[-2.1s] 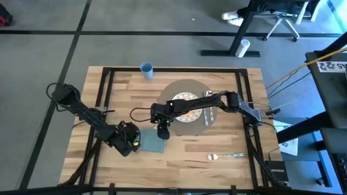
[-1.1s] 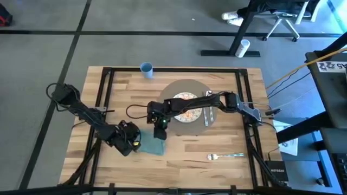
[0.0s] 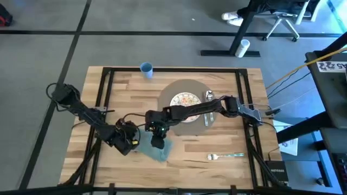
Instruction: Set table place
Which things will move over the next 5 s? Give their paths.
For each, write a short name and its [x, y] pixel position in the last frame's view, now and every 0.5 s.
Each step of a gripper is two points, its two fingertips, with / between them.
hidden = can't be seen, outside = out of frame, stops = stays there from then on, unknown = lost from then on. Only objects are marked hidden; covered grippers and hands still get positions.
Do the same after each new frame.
teal cloth napkin: [151, 145] [152, 145] [153, 144] [153, 144] [152, 144] [152, 144] [152, 144] [152, 144] [152, 145] [154, 147] [157, 152]
left gripper: [134, 147]/[136, 145] [134, 147]/[136, 145] [134, 147]/[136, 145] [134, 146]/[136, 145] [134, 146]/[136, 145] [137, 145]/[139, 144] [138, 144]/[140, 142] [138, 144]/[140, 142] [138, 145]/[140, 143] [138, 147]/[141, 145] [140, 150]/[142, 149]
right gripper: [162, 140]/[164, 140] [164, 140]/[166, 141] [165, 140]/[167, 141] [165, 141]/[167, 141] [165, 140]/[168, 141] [165, 139]/[168, 140] [176, 136]/[179, 137] [182, 137]/[186, 139] [189, 136]/[192, 140] [191, 134]/[192, 140] [184, 133]/[184, 140]

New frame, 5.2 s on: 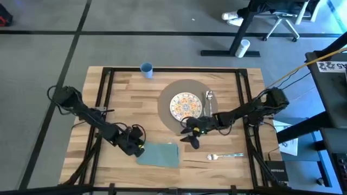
teal cloth napkin: [158, 154] [159, 156] [161, 158] [162, 160] [162, 162] [162, 163] [162, 161] [161, 160] [162, 159] stops
left gripper: [141, 152]/[143, 150] [143, 154]/[145, 152] [145, 156]/[147, 154] [147, 157]/[149, 156] [148, 159]/[150, 157] [148, 159]/[151, 158] [148, 159]/[150, 159] [148, 160]/[150, 159] [150, 160]/[152, 159] stops
right gripper: [181, 132]/[180, 140] [182, 136]/[182, 144] [182, 140]/[183, 148] [183, 143]/[184, 153] [184, 148]/[184, 157] [183, 151]/[183, 160] [179, 150]/[180, 154] [176, 144]/[177, 147] [176, 145]/[178, 151] [176, 145]/[179, 155] [175, 144]/[178, 154]

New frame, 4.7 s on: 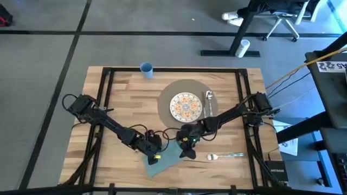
left gripper: [153, 160]/[155, 159] [151, 163]/[153, 162] [149, 166]/[151, 165] [148, 168]/[150, 167] [148, 167]/[150, 166] [154, 159]/[156, 158] [156, 155]/[158, 154] [155, 155]/[157, 154] [157, 153]/[159, 152] [159, 150]/[161, 150] [155, 152]/[157, 151]
right gripper: [176, 145]/[179, 157] [174, 143]/[177, 153] [172, 141]/[174, 148] [171, 138]/[172, 143] [172, 139]/[173, 143] [175, 138]/[176, 142] [179, 138]/[180, 141] [185, 138]/[187, 141] [198, 138]/[200, 140] stops

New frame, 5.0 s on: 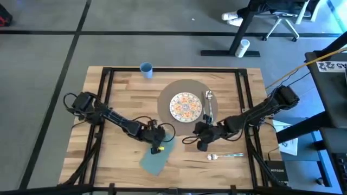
teal cloth napkin: [158, 153] [156, 150] [155, 148] [154, 147] [151, 140] [149, 131] [149, 129] [149, 128] [148, 127] [148, 124] [147, 121]
left gripper: [155, 152]/[157, 151] [150, 151]/[152, 150] [147, 152]/[149, 151] [150, 154]/[152, 153] [148, 148]/[151, 147] [148, 139]/[150, 138] [146, 137]/[149, 136] [144, 136]/[146, 135] [143, 133]/[145, 132] [143, 130]/[145, 129] [143, 128]/[145, 127]

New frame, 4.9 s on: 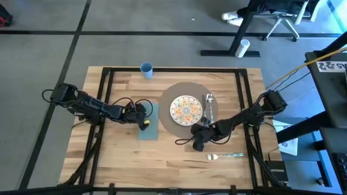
round grey placemat: [188, 111] [189, 115] [188, 115] [188, 118] stops
patterned plate: [187, 111] [187, 115] [186, 116] [185, 118] stops
table knife: [205, 112] [205, 118] [205, 118] [204, 122] stops
metal spoon: [211, 109] [211, 115] [211, 116] [211, 120] stops
left gripper: [143, 128]/[145, 127] [143, 128]/[145, 127] [142, 128]/[144, 127] [141, 127]/[143, 126] [142, 126]/[144, 125] [142, 124]/[144, 123] [143, 123]/[146, 123] [144, 122]/[146, 121] [145, 121]/[147, 120] [146, 125]/[148, 124] [139, 132]/[142, 130]
right gripper: [197, 136]/[199, 137] [197, 141]/[199, 142] [196, 142]/[198, 143] [194, 144]/[196, 145] stops

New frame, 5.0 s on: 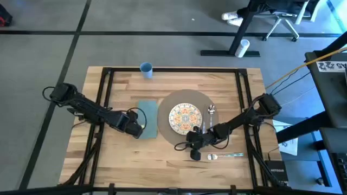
left gripper: [139, 132]/[142, 130] [139, 135]/[141, 134] [138, 138]/[140, 136] [137, 140]/[139, 138] [137, 140]/[139, 139] [139, 142]/[141, 140] [141, 143]/[143, 142] stops
right gripper: [194, 145]/[196, 146] [194, 147]/[196, 148] [193, 147]/[195, 148] [192, 147]/[194, 147] [191, 149]/[193, 149] [196, 149]/[199, 150] [207, 151]/[209, 155] [219, 155]/[221, 161] [220, 154]/[222, 161] [222, 153]/[224, 161] [223, 154]/[224, 160]

